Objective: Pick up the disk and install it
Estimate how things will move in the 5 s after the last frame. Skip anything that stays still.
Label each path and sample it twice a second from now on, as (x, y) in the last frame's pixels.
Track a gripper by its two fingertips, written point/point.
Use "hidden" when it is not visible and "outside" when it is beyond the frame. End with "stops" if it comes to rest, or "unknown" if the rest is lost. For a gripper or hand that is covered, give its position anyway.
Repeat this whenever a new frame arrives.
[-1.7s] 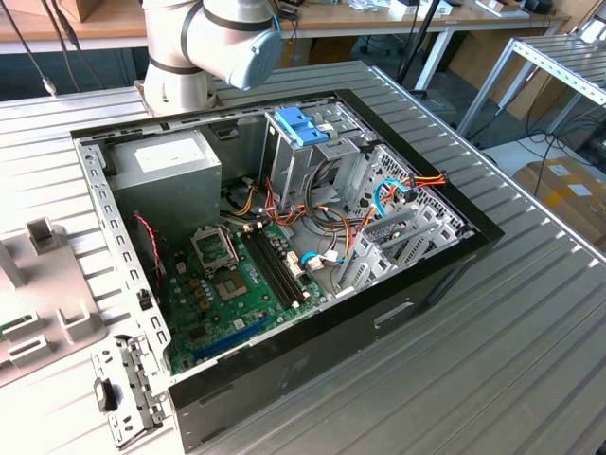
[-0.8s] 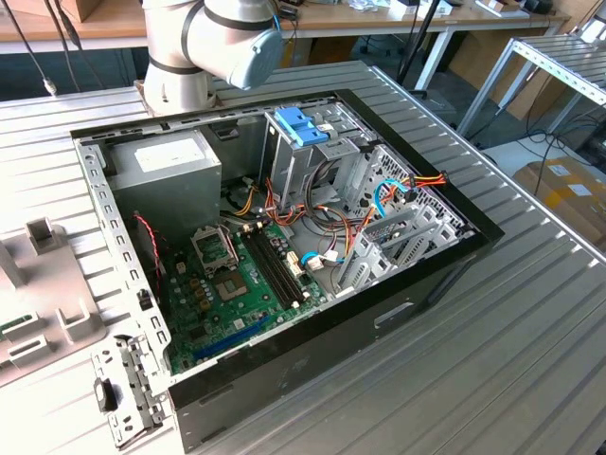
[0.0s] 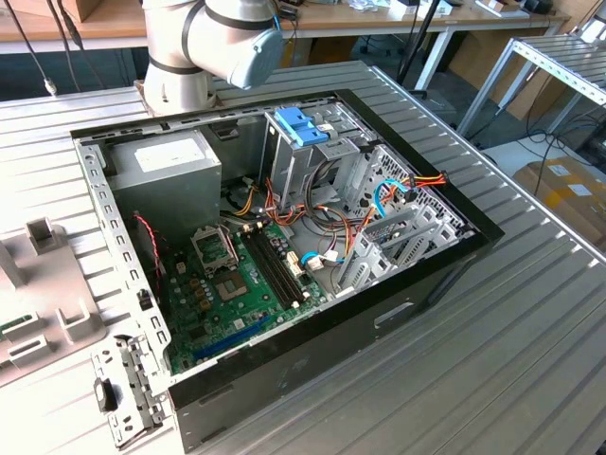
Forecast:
hard disk in blue caddy: hidden hidden hidden hidden (8, 57) (11, 56) (13, 56) (16, 55) (20, 55) (25, 55) (29, 54)

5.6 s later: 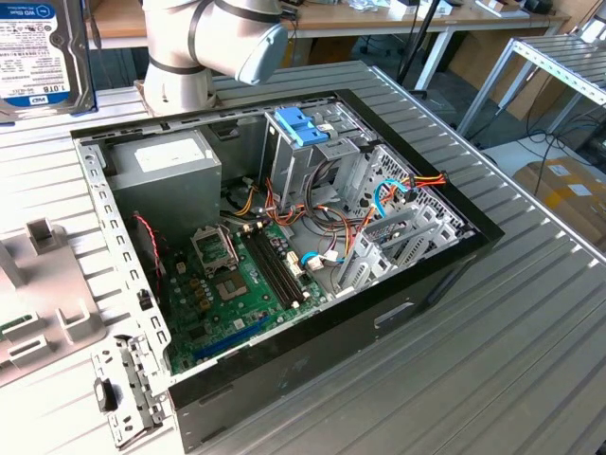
hard disk in blue caddy: (34, 54) (38, 54) (42, 54) (46, 54) (50, 54) (54, 54) (59, 54) (63, 54) (68, 53) (74, 53) (83, 52)
gripper: outside outside outside/(0, 30) outside/(6, 30) (1, 12)/(11, 30) (9, 12)/(19, 30) (15, 12)/(25, 30) (22, 12)/(32, 30) (29, 12)/(39, 30) (36, 12)/(47, 30) (47, 12)/(58, 29)

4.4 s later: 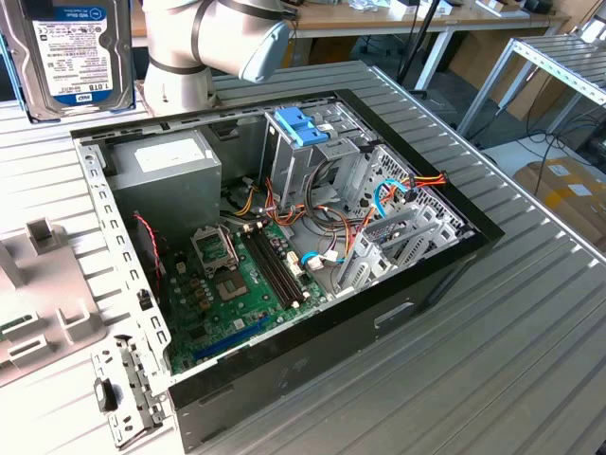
hard disk in blue caddy: (72, 53) (81, 52) (88, 52) (94, 52) (98, 52) (103, 52) (108, 52) (110, 53) (113, 54) (115, 54) (118, 55)
gripper: (35, 12)/(46, 30) (46, 12)/(56, 29) (53, 12)/(63, 29) (60, 12)/(71, 29) (66, 12)/(77, 29) (71, 12)/(82, 29) (77, 13)/(88, 29) (81, 14)/(92, 30) (84, 15)/(95, 32) (87, 16)/(98, 33) (89, 17)/(101, 34)

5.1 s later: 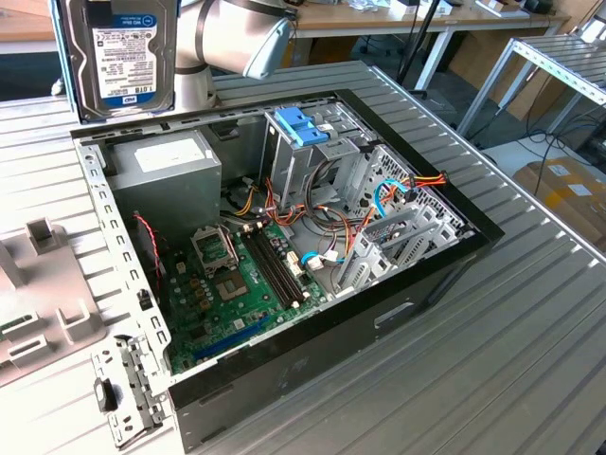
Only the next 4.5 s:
hard disk in blue caddy: (118, 55) (120, 55) (122, 56) (124, 56) (125, 56) (127, 57) (128, 57) (130, 57) stops
gripper: (90, 17)/(101, 34) (92, 18)/(104, 35) (94, 19)/(105, 36) (96, 19)/(107, 36) (97, 20)/(109, 37) (100, 21)/(111, 38) (101, 22)/(113, 39) (103, 23)/(114, 39) stops

